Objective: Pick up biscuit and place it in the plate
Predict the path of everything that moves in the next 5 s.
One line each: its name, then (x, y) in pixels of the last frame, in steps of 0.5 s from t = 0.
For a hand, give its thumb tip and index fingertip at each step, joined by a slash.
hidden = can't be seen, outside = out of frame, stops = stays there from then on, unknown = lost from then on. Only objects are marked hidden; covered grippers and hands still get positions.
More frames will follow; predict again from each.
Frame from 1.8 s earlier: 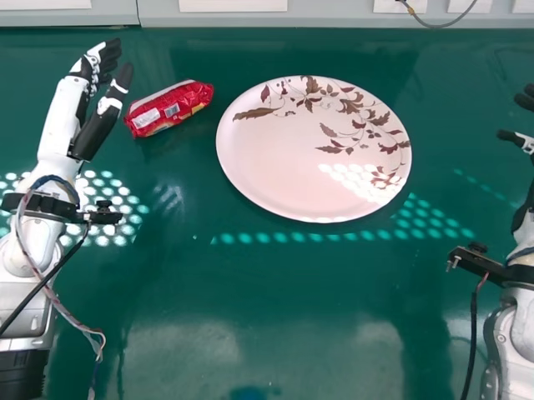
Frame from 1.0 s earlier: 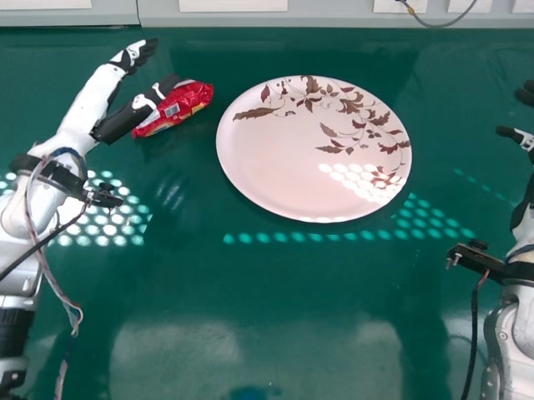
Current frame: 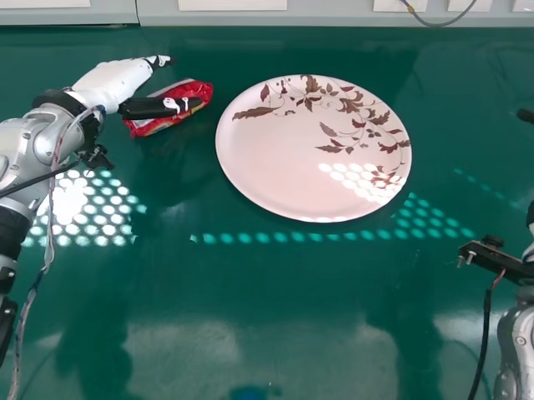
red biscuit packet: (169, 108) (169, 108) (169, 108) (169, 108) (168, 109) (185, 89) (207, 65) (240, 69) (280, 94) (319, 118) (334, 123)
left robot hand: (200, 101)/(174, 60) (189, 112)/(160, 74) (193, 125)/(165, 86) (198, 125)/(171, 87) (194, 114)/(168, 87) (212, 91)/(185, 63) (236, 67)/(208, 34) (269, 72)/(242, 36) (308, 98)/(284, 60) (347, 124)/(326, 84) (361, 130)/(342, 90)
right robot hand: (518, 113)/(532, 77) (516, 117)/(532, 80) (521, 113)/(532, 77) (528, 107)/(532, 72) outside outside outside outside outside (524, 116)/(532, 80) (524, 117)/(532, 81)

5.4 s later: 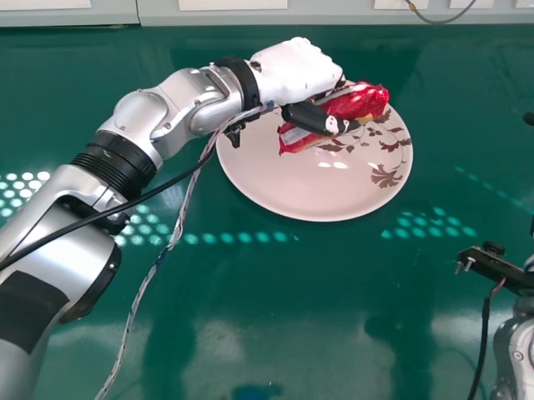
red biscuit packet: (333, 117) (328, 123) (322, 129) stops
left robot hand: (359, 124)/(340, 85) (351, 124)/(343, 71) (343, 123)/(345, 57) (308, 83)/(301, 33) (230, 23)/(221, 8) (184, 6)/(191, 12) (171, 12)/(197, 31) (149, 18)/(185, 41) (121, 22)/(160, 43) (103, 24)/(144, 47) (91, 29)/(134, 54)
right robot hand: (524, 118)/(532, 82) (527, 122)/(532, 86) (530, 125)/(532, 89) (528, 131)/(532, 94) (524, 134)/(532, 98) (521, 134)/(532, 97) (518, 132)/(532, 94) (522, 134)/(532, 97) (532, 140)/(532, 104) (530, 142)/(532, 105) (520, 140)/(532, 102)

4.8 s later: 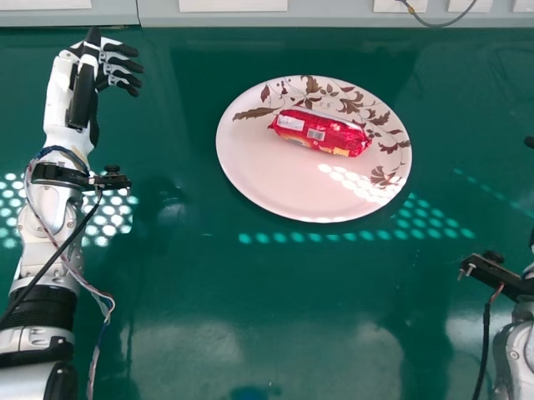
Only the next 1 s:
left robot hand: (94, 28)/(138, 53) (85, 29)/(128, 55) (81, 28)/(126, 54)
right robot hand: (526, 141)/(532, 103) (511, 138)/(532, 100) (511, 133)/(532, 96)

